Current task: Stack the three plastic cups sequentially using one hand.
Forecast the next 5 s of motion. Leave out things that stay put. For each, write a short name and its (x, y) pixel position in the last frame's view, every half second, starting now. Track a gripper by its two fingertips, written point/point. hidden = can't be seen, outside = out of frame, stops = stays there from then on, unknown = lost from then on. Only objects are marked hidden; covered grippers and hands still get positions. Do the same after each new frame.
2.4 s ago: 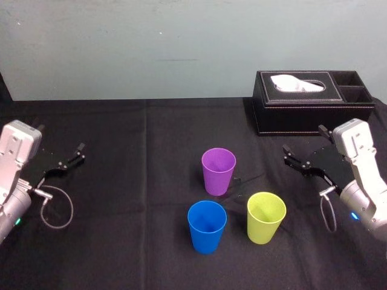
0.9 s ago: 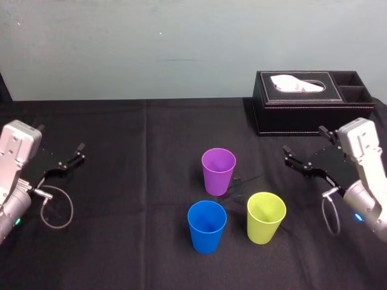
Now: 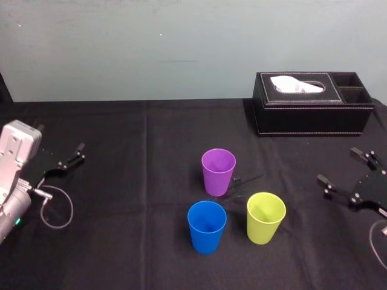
robot's right gripper: (318, 176)/(348, 151) (313, 214)/(338, 184) (296, 232)/(317, 201) (286, 237)/(306, 206) (279, 238)/(298, 207) (268, 236)/(287, 205) (264, 234)/(283, 204) (263, 231)/(283, 201) (258, 227)/(279, 198) (251, 221)/(272, 194) (245, 221)/(267, 194)

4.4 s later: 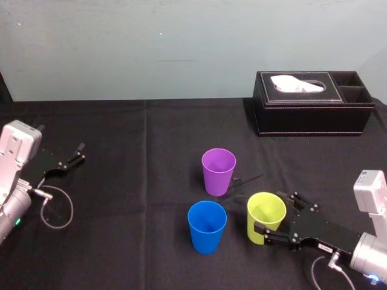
lime green plastic cup: (265, 217) (265, 217) (266, 217) (267, 215) (270, 201) (269, 168) (251, 141) (239, 141) (228, 141) (220, 143) (220, 147)
robot's right gripper: (253, 222)/(274, 195) (245, 221)/(266, 194) (247, 218)/(265, 196) (248, 217)/(264, 196) (253, 206)/(270, 186) (252, 164)/(271, 144) (230, 137)/(249, 120) (211, 135)/(230, 117) (203, 138)/(222, 119) (201, 142)/(220, 124) (202, 146)/(221, 128)

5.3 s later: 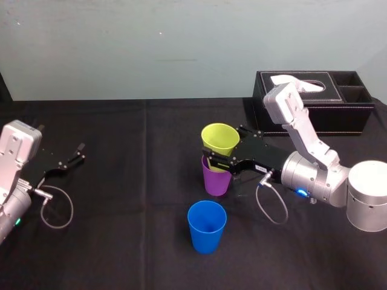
lime green plastic cup: (220, 149) (219, 161) (218, 166) stops
robot's right gripper: (202, 147)/(221, 129) (201, 149)/(222, 129) (199, 151)/(225, 127) (205, 151)/(231, 125) (233, 174)/(255, 144) (237, 211)/(254, 177) (226, 238)/(240, 201) (221, 243)/(234, 207) (216, 247)/(228, 211) (212, 244)/(224, 208) (208, 243)/(220, 207)

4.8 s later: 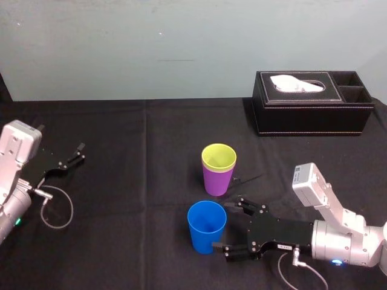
blue plastic cup: (207, 226) (207, 226) (207, 226) (207, 226) (206, 226) (206, 227) (216, 208) (227, 178) (230, 149) (225, 138) (222, 136)
robot's right gripper: (209, 243)/(221, 207) (204, 242)/(217, 207) (197, 242)/(210, 207) (193, 241)/(205, 207) (194, 237)/(203, 211) (194, 236)/(203, 211) (200, 224)/(211, 199) (215, 185)/(228, 162) (215, 154)/(229, 133) (210, 143)/(225, 123) (207, 140)/(222, 121)

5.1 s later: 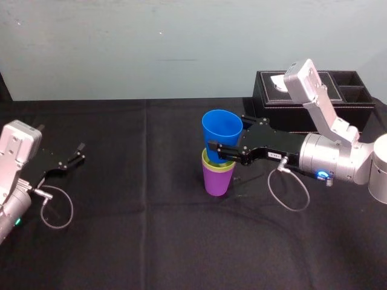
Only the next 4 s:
blue plastic cup: (221, 135) (221, 137) (220, 139) (219, 142) (219, 151) (219, 159) (220, 162) stops
robot's right gripper: (207, 140)/(222, 121) (206, 141)/(221, 122) (205, 143)/(220, 124) (206, 145)/(221, 127) (207, 148)/(221, 130) (205, 151)/(224, 126) (216, 140)/(238, 115) (263, 130)/(288, 107) (279, 150)/(305, 131)

